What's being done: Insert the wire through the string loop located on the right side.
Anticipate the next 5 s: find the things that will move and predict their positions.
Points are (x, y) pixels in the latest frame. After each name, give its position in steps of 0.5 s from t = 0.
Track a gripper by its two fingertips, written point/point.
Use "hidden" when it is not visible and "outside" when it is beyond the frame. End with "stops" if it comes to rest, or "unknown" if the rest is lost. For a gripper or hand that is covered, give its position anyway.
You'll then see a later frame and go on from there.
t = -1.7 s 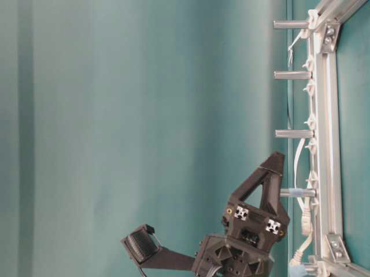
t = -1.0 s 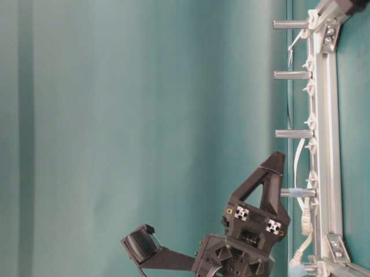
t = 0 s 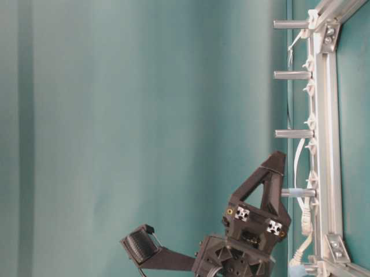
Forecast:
left gripper: (281, 152)/(281, 154) (281, 152)/(281, 154) (281, 152)/(281, 154) (282, 152)/(282, 154) (282, 153)/(282, 154) (282, 153)/(282, 155) (283, 152)/(283, 154) (283, 152)/(283, 154) (283, 152)/(283, 153) (285, 151)/(285, 153) (293, 152)/(293, 154)

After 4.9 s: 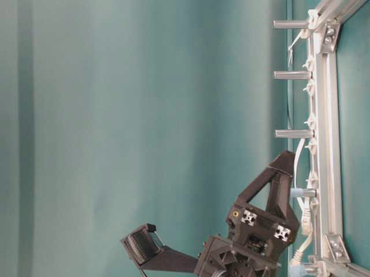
left gripper: (290, 152)/(290, 154) (301, 151)/(301, 154) (320, 157)/(318, 160) (342, 167)/(340, 170) outside outside outside outside outside outside outside

